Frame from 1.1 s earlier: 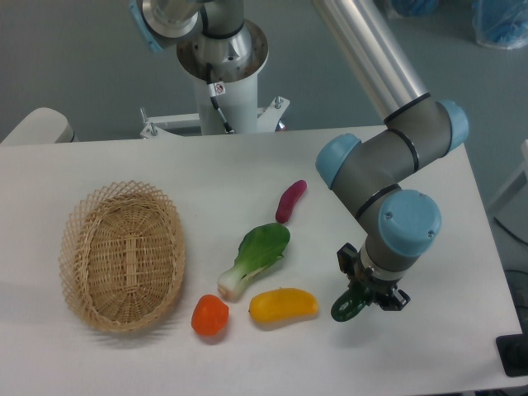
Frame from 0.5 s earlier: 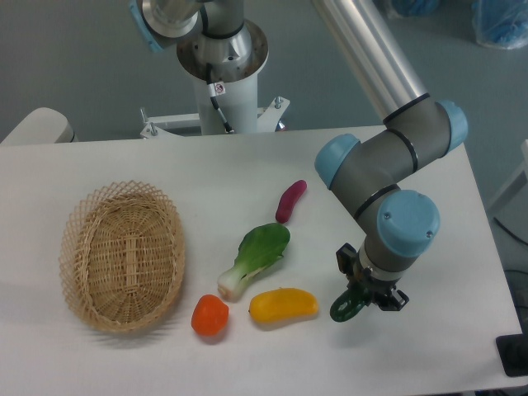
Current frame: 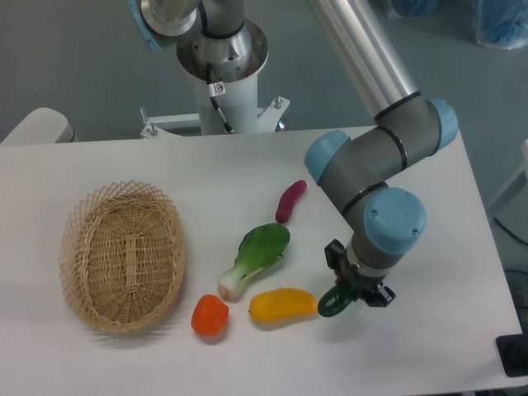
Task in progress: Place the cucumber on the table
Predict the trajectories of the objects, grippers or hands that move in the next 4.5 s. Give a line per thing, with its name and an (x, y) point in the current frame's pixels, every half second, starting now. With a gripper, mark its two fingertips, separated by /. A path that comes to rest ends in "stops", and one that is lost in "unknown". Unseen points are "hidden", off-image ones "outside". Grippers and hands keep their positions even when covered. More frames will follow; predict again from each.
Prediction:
dark green cucumber: (356, 288) (318, 252) (275, 209) (244, 188) (229, 184) stops
gripper: (354, 292)/(347, 286) (317, 258)/(311, 252) (275, 210)/(270, 204) (241, 193)/(237, 187) (232, 195)/(222, 178) (240, 207)/(220, 174) (280, 224)/(255, 192) (331, 271)/(302, 237) (377, 298)/(346, 262) (383, 310)/(351, 273)

